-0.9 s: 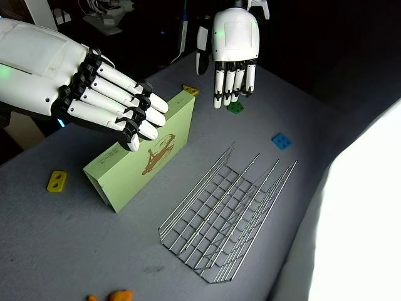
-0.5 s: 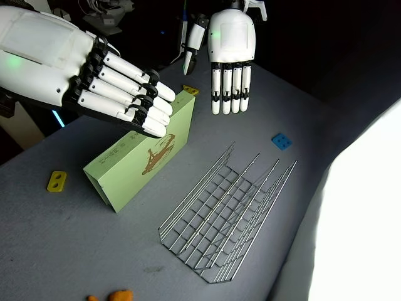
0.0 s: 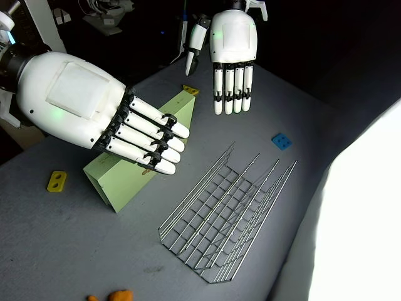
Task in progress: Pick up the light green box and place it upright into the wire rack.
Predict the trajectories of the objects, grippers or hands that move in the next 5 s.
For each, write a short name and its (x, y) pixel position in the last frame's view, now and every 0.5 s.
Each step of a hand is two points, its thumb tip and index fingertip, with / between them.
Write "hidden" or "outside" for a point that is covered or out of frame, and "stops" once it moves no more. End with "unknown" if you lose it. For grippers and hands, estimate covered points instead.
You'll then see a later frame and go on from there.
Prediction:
light green box: (143, 149) (143, 149) (143, 149) (138, 147) (134, 145) (142, 142) (150, 134) (164, 137) (180, 144) (196, 150) (203, 157)
left robot hand: (124, 113)/(189, 134) (134, 127)/(195, 148) (136, 128)/(197, 145) (138, 131)/(175, 142) (138, 132)/(159, 142) (144, 124)/(169, 134) (149, 110)/(182, 123) (163, 112)/(196, 125) (179, 119)/(211, 131) (194, 127)/(226, 136) (203, 136)/(234, 146)

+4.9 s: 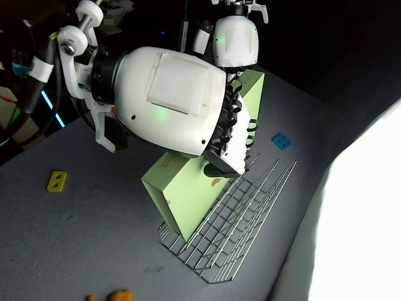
light green box: (203, 156) (204, 163) (203, 170) (198, 179) (201, 181) (201, 183) (201, 184) (208, 186) stops
left robot hand: (203, 134)/(234, 144) (204, 144)/(233, 153) (204, 154)/(230, 164) (201, 165)/(223, 174) (204, 169)/(226, 177) (203, 172)/(225, 180) (204, 172)/(225, 180) (199, 170)/(257, 178) (197, 160)/(273, 168) (181, 145)/(261, 157) (138, 139)/(218, 150)

